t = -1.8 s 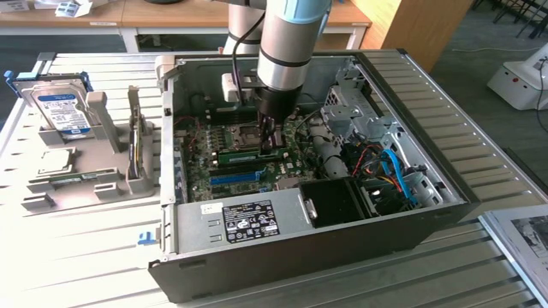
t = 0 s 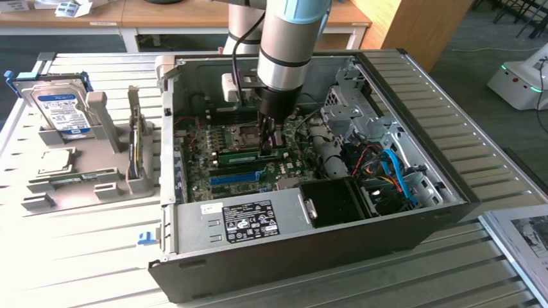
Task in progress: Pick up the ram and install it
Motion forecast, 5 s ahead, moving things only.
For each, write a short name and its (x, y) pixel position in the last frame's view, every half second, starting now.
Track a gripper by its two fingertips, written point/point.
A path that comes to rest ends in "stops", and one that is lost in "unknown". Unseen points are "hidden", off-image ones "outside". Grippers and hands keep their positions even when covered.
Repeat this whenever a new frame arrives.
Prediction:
black robot gripper: (265, 156)/(265, 152) (266, 154)/(265, 151) (266, 153)/(265, 149) (266, 151)/(265, 148) (266, 149)/(265, 145) (267, 146)/(266, 142) (267, 143)/(267, 140) (268, 141)/(267, 138) (269, 138)/(268, 134) (270, 133)/(269, 129) (271, 128)/(271, 125)

